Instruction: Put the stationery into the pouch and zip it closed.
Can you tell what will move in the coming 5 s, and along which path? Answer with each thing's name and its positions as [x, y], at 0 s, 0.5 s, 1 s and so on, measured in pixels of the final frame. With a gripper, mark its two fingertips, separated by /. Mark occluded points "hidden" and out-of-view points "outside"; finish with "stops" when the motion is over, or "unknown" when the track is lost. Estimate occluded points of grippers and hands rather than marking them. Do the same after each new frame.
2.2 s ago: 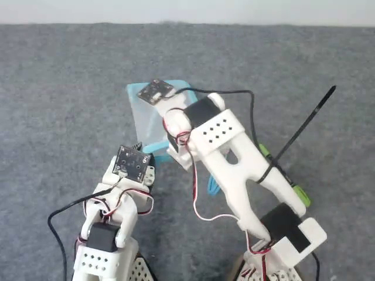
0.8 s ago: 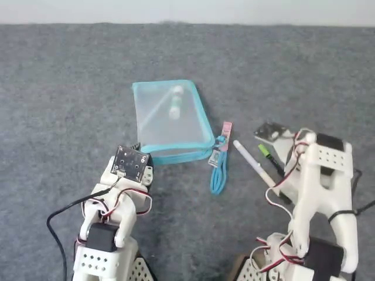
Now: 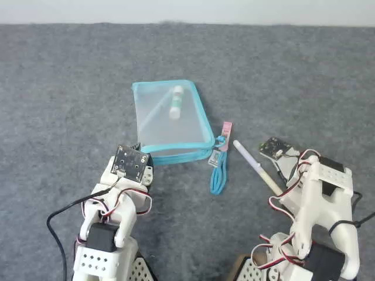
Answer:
green and black pen: [285, 175] [284, 164] [278, 148] [270, 133] [267, 135] [266, 136] [265, 136] [265, 137] [260, 143] [229, 160] [203, 175]
right gripper: [284, 180]/[291, 175] [286, 175]/[292, 171] [280, 161]/[286, 158] [270, 142]/[276, 140] [268, 139]/[279, 135] [263, 138]/[277, 135] [260, 139]/[272, 136] [263, 140]/[270, 138] [259, 147]/[266, 145] [231, 167]/[237, 163] [209, 184]/[214, 179]

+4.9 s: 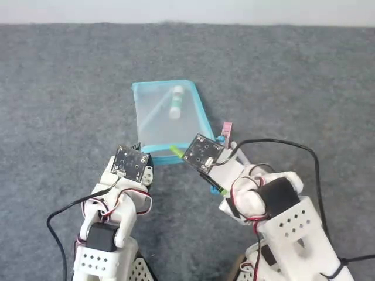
translucent zip pouch with blue trim: [172, 122] [172, 122] [172, 122] [172, 122] [172, 122] [172, 122] [166, 122] [158, 124] [159, 125] stops
white and green glue stick: [176, 102] [176, 102] [176, 102] [176, 102] [176, 102] hidden [173, 104] [172, 106] [179, 108] [182, 111] [182, 111]
green and black pen: [203, 174] [203, 179] [204, 175] [205, 164] [197, 154] [176, 143] [165, 130] [159, 126] [170, 123] [173, 126] [173, 126]
thin pale blue pen: [157, 109] [157, 109] [157, 109] [157, 109] [157, 109] [157, 109] [153, 109] [147, 109] [149, 110] stops
left gripper: [140, 143]/[145, 150] [140, 143]/[145, 150] [140, 143]/[145, 150] [140, 143]/[145, 150] [140, 143]/[145, 150] [140, 143]/[145, 150] [131, 144]/[136, 149] [118, 144]/[123, 149] stops
right gripper: [209, 183]/[214, 178] [210, 188]/[214, 183] [209, 182]/[213, 176] [207, 168]/[211, 163] [195, 157]/[201, 151] [178, 146]/[187, 139] [213, 141]/[226, 131] [248, 156]/[262, 146] [248, 163]/[262, 153] [249, 168]/[262, 158] [249, 178]/[262, 170]

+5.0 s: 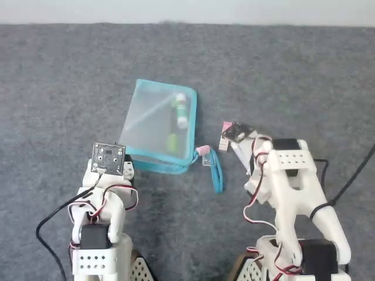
lavender and cream pen: [254, 174] [254, 174] [254, 174] [254, 174] [254, 174] [254, 171] [252, 148] [254, 150] stops
right gripper: [249, 178]/[262, 169] [248, 180]/[260, 171] [248, 179]/[261, 170] [249, 179]/[260, 171] [251, 179]/[259, 173] [251, 175]/[259, 170] [250, 155]/[258, 152] [249, 152]/[262, 148] [245, 157]/[260, 153] stops

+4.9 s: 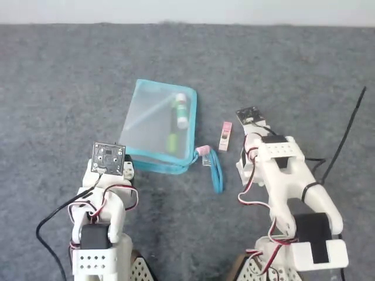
translucent zip pouch with blue trim: [159, 126] [159, 126] [159, 126] [159, 126] [163, 126] [176, 126] stops
white and green glue stick: [182, 111] [182, 111] [182, 111] [182, 111] [184, 110] [194, 107] stops
green and black pen: [173, 126] [173, 126] [173, 126] [173, 126] [177, 125] [189, 124] stops
lavender and cream pen: [253, 151] [244, 159] [206, 179] [201, 184] [226, 172] [271, 174] [266, 175] [261, 175] [258, 178] [263, 191] [228, 184]
thin pale blue pen: [151, 112] [151, 112] [151, 112] [151, 112] [153, 112] [164, 111] stops
left gripper: [117, 144]/[123, 150] [117, 144]/[123, 150] [117, 144]/[123, 150] [117, 144]/[123, 150] [122, 145]/[128, 151] [141, 147]/[146, 153] [139, 147]/[145, 153] stops
right gripper: [246, 157]/[258, 154] [243, 163]/[249, 160] [211, 187]/[216, 180] [205, 190]/[209, 183] [228, 178]/[233, 172] [271, 179]/[276, 173] [266, 180]/[272, 175] [261, 181]/[267, 176] [258, 184]/[265, 180] [265, 198]/[270, 192] [230, 190]/[235, 184]

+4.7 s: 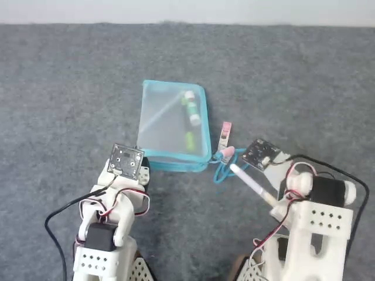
translucent zip pouch with blue trim: [174, 126] [174, 126] [174, 126] [174, 126] [175, 124] [173, 120] [168, 121] [163, 123] [155, 124] stops
white and green glue stick: [192, 108] [192, 108] [192, 108] [192, 108] [192, 108] hidden hidden [183, 107] [177, 108] stops
green and black pen: [187, 125] [187, 125] [187, 124] [187, 124] [187, 124] hidden hidden [176, 122] [170, 123] stops
lavender and cream pen: [265, 196] [210, 178] [205, 173] [204, 169] [200, 157] [195, 141] hidden [160, 118] [154, 119] stops
thin pale blue pen: [162, 112] [162, 112] [162, 112] [162, 112] [162, 111] [158, 109] [154, 109] [151, 108] [145, 109] stops
left gripper: [137, 147]/[142, 153] [137, 147]/[142, 153] [137, 147]/[142, 153] [137, 146]/[143, 152] [139, 146]/[145, 151] [142, 144]/[147, 150] [136, 143]/[141, 149] [122, 142]/[127, 147] [111, 140]/[117, 146] stops
right gripper: [267, 202]/[272, 196] [212, 184]/[217, 179] [207, 179]/[212, 173] [205, 174]/[210, 168] [199, 161]/[204, 155] [183, 141]/[190, 135] [184, 143]/[194, 135] [228, 143]/[241, 135] [225, 142]/[239, 135] [215, 136]/[229, 129] [205, 129]/[220, 123]

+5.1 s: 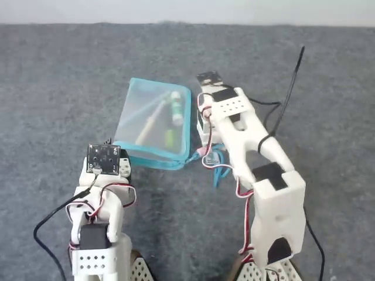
translucent zip pouch with blue trim: [154, 124] [154, 124] [154, 124] [154, 124] [154, 124] [154, 124] [154, 124] [154, 124] [158, 123] [169, 123] [180, 124]
white and green glue stick: [177, 108] [177, 108] [177, 108] [177, 108] [177, 108] [177, 108] [177, 108] [177, 108] [179, 107] [188, 106] [196, 105]
green and black pen: [169, 124] [169, 124] [169, 124] [169, 124] [169, 124] [169, 124] [169, 124] [169, 124] [172, 122] [181, 122] [191, 122]
lavender and cream pen: [154, 119] [153, 119] [153, 119] [153, 119] [153, 119] [153, 119] [153, 119] [153, 119] [156, 118] [166, 117] [177, 117]
small pink eraser: hidden hidden [239, 145] [256, 163] [267, 173] [267, 172] [267, 171] [269, 170] [242, 171] [209, 170] [189, 166]
thin pale blue pen: [145, 109] [145, 109] [145, 109] [145, 109] [145, 109] [145, 109] [145, 109] [145, 109] [148, 107] [157, 107] [167, 107]
left gripper: [111, 140]/[117, 146] [111, 140]/[117, 146] [111, 140]/[117, 146] [111, 140]/[117, 146] [111, 140]/[117, 146] [111, 140]/[117, 146] [111, 140]/[117, 146] [111, 140]/[117, 146] [117, 140]/[123, 146] [132, 141]/[137, 147] [145, 142]/[150, 149]
right gripper: [207, 129]/[222, 124] [220, 135]/[232, 131] [233, 144]/[243, 140] [250, 162]/[260, 158] [261, 173]/[271, 168] [262, 173]/[272, 168] [263, 174]/[272, 168] [265, 174]/[274, 168] [240, 176]/[248, 169] [207, 175]/[214, 167] [186, 170]/[193, 163]

